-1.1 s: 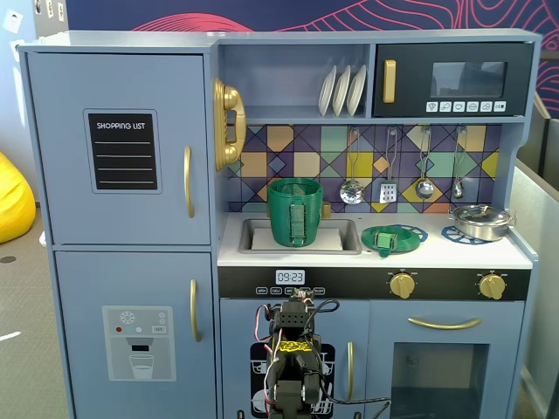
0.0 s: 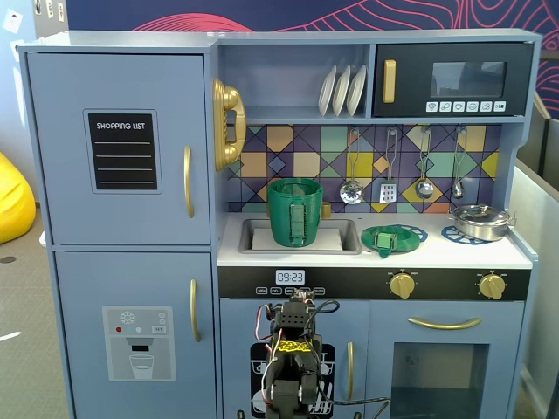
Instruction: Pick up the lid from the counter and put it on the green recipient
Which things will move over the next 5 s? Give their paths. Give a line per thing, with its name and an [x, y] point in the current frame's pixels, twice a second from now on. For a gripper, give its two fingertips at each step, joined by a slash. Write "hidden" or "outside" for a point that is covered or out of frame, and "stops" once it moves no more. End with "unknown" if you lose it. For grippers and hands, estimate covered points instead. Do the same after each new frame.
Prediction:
green round lid: [390, 239] [390, 239] [390, 239] [391, 239] [391, 233] [374, 200] [324, 169] [294, 172] [293, 178] [293, 185] [293, 185]
black robot gripper: [296, 314]/[304, 314] [327, 287]/[341, 287] [359, 259]/[379, 260] [379, 241]/[402, 242] [381, 234]/[399, 236] [364, 201]/[381, 203] [318, 171]/[335, 172] [292, 173]/[308, 174] [292, 179]/[309, 179] [292, 186]/[311, 187] [289, 187]/[311, 188]

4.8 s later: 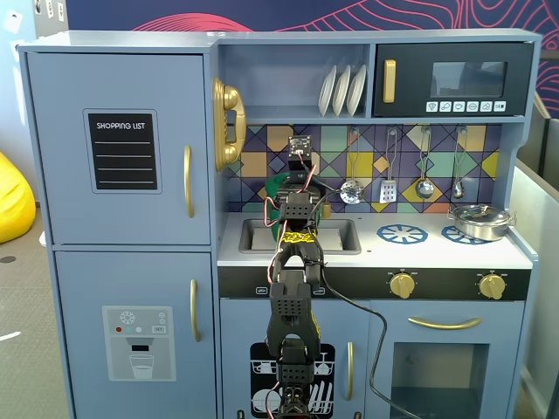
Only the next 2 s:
black robot gripper: [292, 187]/[313, 188] [284, 189]/[307, 189] [298, 293]/[310, 294] [294, 311]/[302, 311] [295, 312]/[303, 312]

